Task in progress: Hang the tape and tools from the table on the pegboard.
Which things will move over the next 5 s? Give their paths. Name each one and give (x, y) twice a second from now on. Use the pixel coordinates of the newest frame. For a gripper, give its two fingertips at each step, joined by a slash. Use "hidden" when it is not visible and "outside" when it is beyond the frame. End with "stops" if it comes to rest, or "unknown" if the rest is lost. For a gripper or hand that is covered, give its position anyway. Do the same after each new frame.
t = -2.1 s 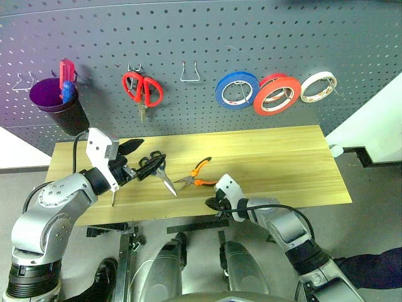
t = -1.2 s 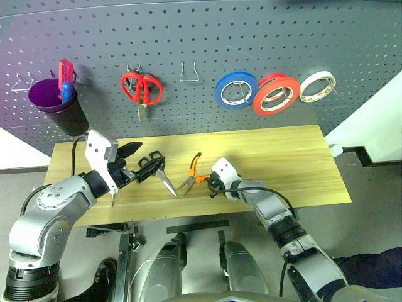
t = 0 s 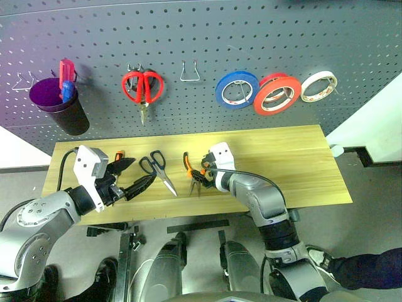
orange-handled pliers: (195, 172) (195, 172) (193, 171) (190, 169) (188, 166) (187, 164) (188, 162) stops
left gripper: (136, 159)/(156, 174) (136, 157)/(156, 173) (133, 158)/(155, 174) (134, 160)/(156, 177) (133, 162)/(155, 178) (133, 162)/(155, 178) (133, 164)/(156, 179) (133, 163)/(155, 179) (133, 163)/(156, 178) (130, 162)/(153, 177) (126, 161)/(149, 176)
right gripper: (191, 172)/(204, 160) (189, 181)/(199, 164) (187, 172)/(195, 157) (183, 174)/(189, 158) (180, 172)/(187, 158) (182, 171)/(187, 157) (185, 170)/(187, 156) (178, 172)/(184, 157) (181, 169)/(186, 157) stops

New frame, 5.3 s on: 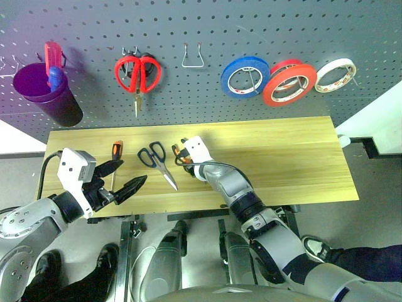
orange-handled pliers: (186, 159) (193, 153) (203, 148) (217, 137) (221, 115) (219, 87) (211, 60) (198, 41) (190, 33) (189, 32) (193, 33)
blue-handled scissors: (157, 162) (157, 161) (155, 161) (153, 162) (153, 162) (153, 164) (154, 167) (155, 170) (157, 171) (158, 171) (161, 171)
left gripper: (124, 161)/(148, 176) (129, 154)/(152, 168) (133, 144)/(155, 158) (136, 134)/(157, 148) (139, 127)/(161, 141) (139, 118)/(162, 133) (138, 112)/(162, 126) (134, 107)/(159, 122) (133, 107)/(159, 122) (133, 109)/(159, 124) (133, 111)/(159, 126)
right gripper: (183, 166)/(188, 159) (187, 158)/(196, 152) (195, 152)/(208, 147) (209, 139)/(222, 137) (212, 119)/(227, 118) (209, 94)/(225, 92) (201, 67)/(218, 66) (186, 47)/(206, 48) (178, 39)/(199, 40) (175, 38)/(198, 37) (179, 40)/(201, 38)

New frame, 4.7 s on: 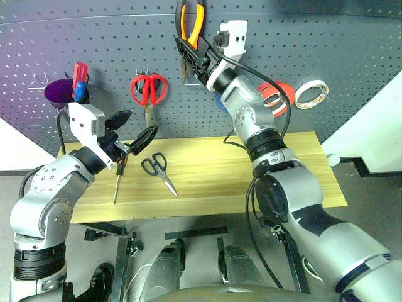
orange-handled pliers: (190, 32) (195, 34) (197, 35) (201, 46) (204, 59) (197, 72) (196, 71) (197, 70) (196, 70) (199, 66) (199, 60)
left gripper: (133, 110)/(158, 125) (133, 111)/(159, 126) (134, 116)/(160, 130) (135, 117)/(161, 131) (136, 118)/(161, 132) (137, 120)/(162, 133) (137, 120)/(162, 134) (138, 121)/(163, 135) (131, 135)/(156, 147) (124, 158)/(148, 166) (128, 168)/(156, 170)
right gripper: (175, 38)/(198, 36) (182, 42)/(203, 40) (184, 42)/(205, 40) (188, 52)/(209, 50) (192, 64)/(212, 61) (188, 65)/(214, 56) (204, 54)/(231, 47) (214, 47)/(241, 42) (215, 100)/(231, 86) (213, 133)/(225, 114) (221, 138)/(231, 118)

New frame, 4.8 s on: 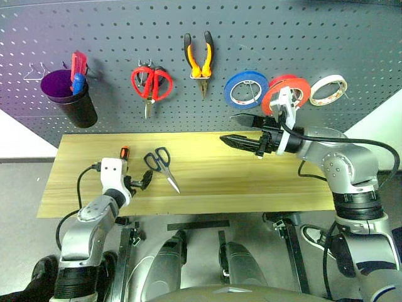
orange-handled pliers: (200, 61) (197, 58) (197, 54) (199, 49) (199, 47) (198, 45) stops
blue-handled scissors: (162, 166) (159, 166) (158, 164) (158, 161) (158, 160) (156, 159) (153, 159) (153, 159) (153, 158) (152, 154) (151, 149)
left gripper: (124, 169)/(151, 171) (133, 168)/(162, 170) (138, 168)/(167, 167) (139, 167)/(168, 165) (142, 167)/(170, 164) (146, 167)/(168, 162) (150, 168)/(162, 165) (153, 167)/(160, 165) (153, 165)/(160, 163) (152, 162)/(158, 161) (151, 160)/(156, 159)
right gripper: (220, 137)/(230, 117) (223, 140)/(233, 119) (225, 141)/(234, 121) (225, 139)/(235, 120) (225, 137)/(237, 117) (225, 134)/(237, 115) (225, 132)/(237, 112) (225, 131)/(238, 111) (225, 131)/(238, 111) (225, 129)/(238, 109) (224, 126)/(237, 107)

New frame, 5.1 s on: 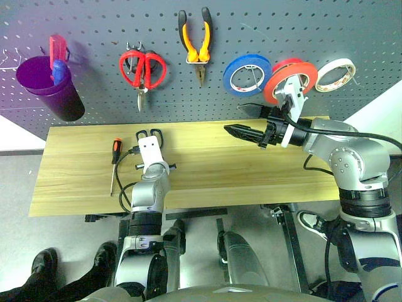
orange-handled pliers: (197, 43) (198, 43) (199, 42) (207, 43) (208, 43) (207, 43) (206, 44) (207, 44) (207, 46) (206, 48) (206, 50)
blue-handled scissors: (151, 149) (152, 150) (149, 146) (155, 139) (161, 141) (170, 131) (174, 120) (163, 108) (154, 96) (153, 93) (153, 92)
left gripper: (151, 160)/(156, 159) (152, 159)/(158, 159) (149, 155)/(155, 155) (153, 151)/(158, 152) (156, 153)/(163, 154) (162, 144)/(169, 147) (164, 134)/(171, 138) (154, 124)/(161, 128) (145, 114)/(153, 119) (144, 112)/(153, 116) (145, 111)/(154, 115)
right gripper: (224, 126)/(237, 107) (224, 125)/(237, 107) (226, 121)/(238, 103) (235, 119)/(245, 101) (238, 123)/(246, 105) (244, 129)/(252, 109) (249, 131)/(257, 111) (249, 135)/(257, 116) (252, 142)/(255, 121) (256, 144)/(258, 123) (259, 144)/(262, 123)

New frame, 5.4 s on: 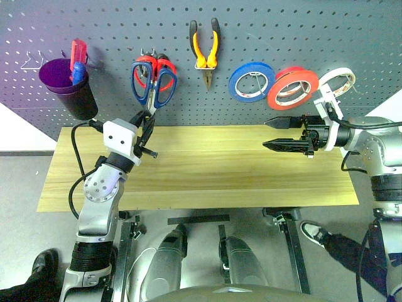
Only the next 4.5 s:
orange-handled pliers: (205, 52) (205, 52) (205, 52) (204, 52) (204, 53) (201, 53) stops
left gripper: (146, 110)/(155, 115) (148, 112)/(156, 116) (149, 113)/(157, 116) (150, 110)/(159, 115) (151, 107)/(164, 114) (146, 112)/(166, 122) (131, 123)/(159, 134) (107, 141)/(137, 146) (95, 154)/(125, 155) (100, 156)/(129, 156)
right gripper: (263, 144)/(264, 123) (268, 139)/(268, 118) (280, 137)/(278, 115) (296, 137)/(294, 115) (295, 138)/(293, 117) (293, 138)/(292, 117) (288, 137)/(287, 116) (280, 137)/(277, 115) (277, 142)/(272, 120) (277, 156)/(270, 132)

